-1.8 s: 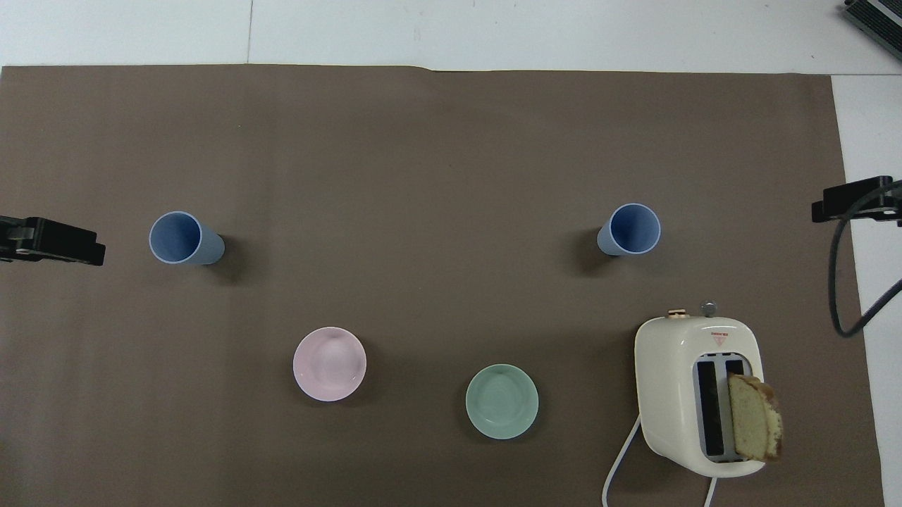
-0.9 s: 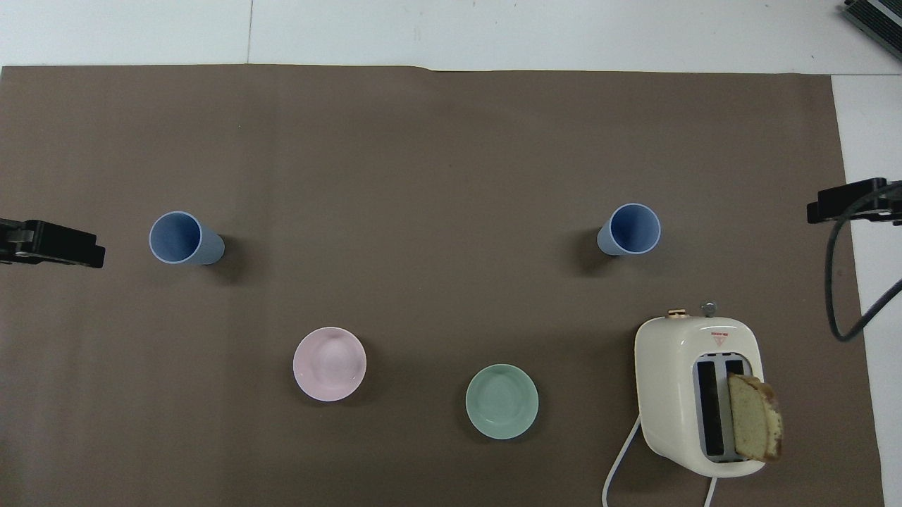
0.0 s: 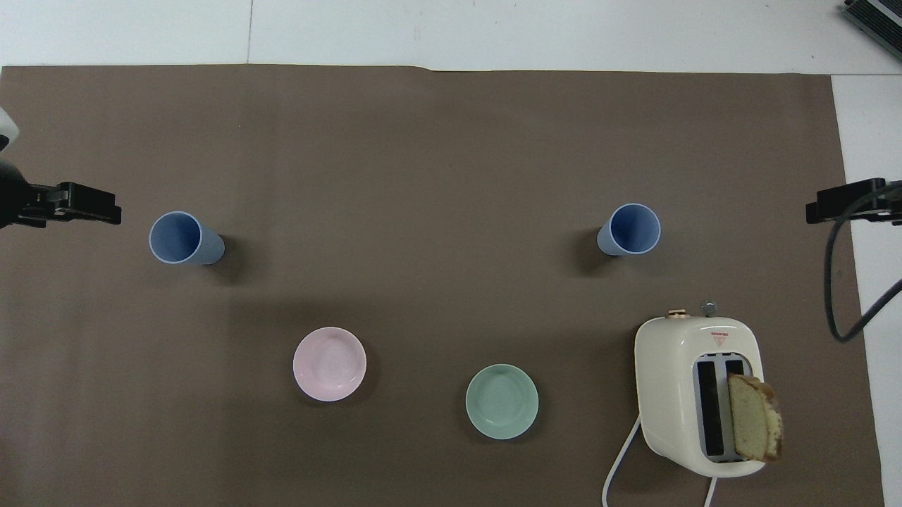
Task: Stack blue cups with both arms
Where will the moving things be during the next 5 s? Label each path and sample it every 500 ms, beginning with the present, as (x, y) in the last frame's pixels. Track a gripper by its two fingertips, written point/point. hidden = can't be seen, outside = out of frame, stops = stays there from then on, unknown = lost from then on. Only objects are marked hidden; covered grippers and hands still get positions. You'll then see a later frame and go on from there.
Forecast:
blue cup: (186, 239) (186, 239) (186, 239) (186, 237) (186, 207) (209, 190) (357, 202) (394, 219) (424, 232) stops
robot's left gripper: (105, 211)/(35, 217) (138, 215)/(80, 228) (170, 237)/(117, 253) (169, 244)/(149, 251) (153, 214)/(150, 215) (214, 198)/(212, 199) (336, 217)/(334, 218) (398, 236)/(396, 237) (401, 242)/(399, 243) (400, 228)/(370, 240) (340, 200)/(280, 212)

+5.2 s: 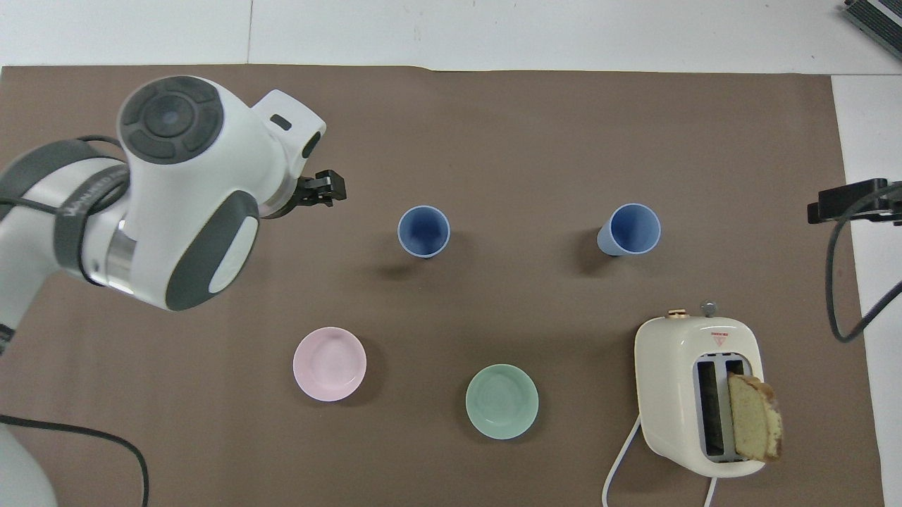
blue cup: (629, 230) (629, 230) (629, 230) (629, 230) (629, 230) (629, 230) (628, 225) (620, 210) (581, 201) (488, 190) (457, 198)
robot's left gripper: (276, 196)/(209, 204) (187, 211)/(112, 215) (126, 243)/(44, 244) (121, 254)/(37, 255) (92, 267)/(4, 269) (86, 268)/outside stops
robot's right gripper: (889, 215)/(809, 214) (810, 211)/(740, 214) (754, 222)/(693, 225) (723, 216)/(668, 219) (697, 213)/(645, 217) (684, 224)/(640, 228) (660, 225)/(655, 226) (645, 202)/(642, 202) (576, 197)/(572, 196) (511, 197)/(508, 196) (480, 210)/(477, 209)

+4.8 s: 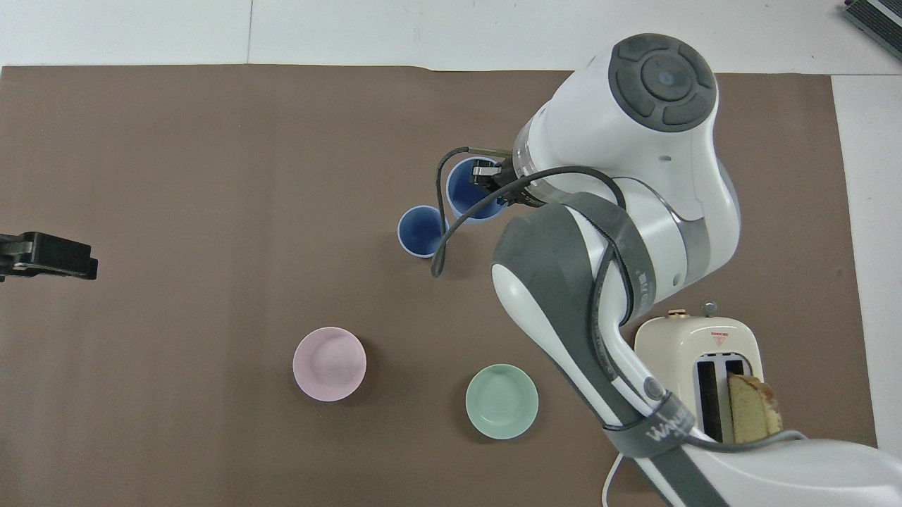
blue cup: (476, 189) (437, 207) (427, 210) (422, 212) (422, 214) (423, 224) stops
robot's right gripper: (501, 199)/(498, 198) (470, 212)/(466, 211) (454, 214)/(451, 214) (453, 214)/(449, 214) (451, 216)/(448, 215) (458, 217)/(442, 214) (477, 217)/(430, 209) (528, 198)/(470, 192) (617, 174)/(553, 171) (691, 161)/(621, 156) (819, 168)/(740, 162)

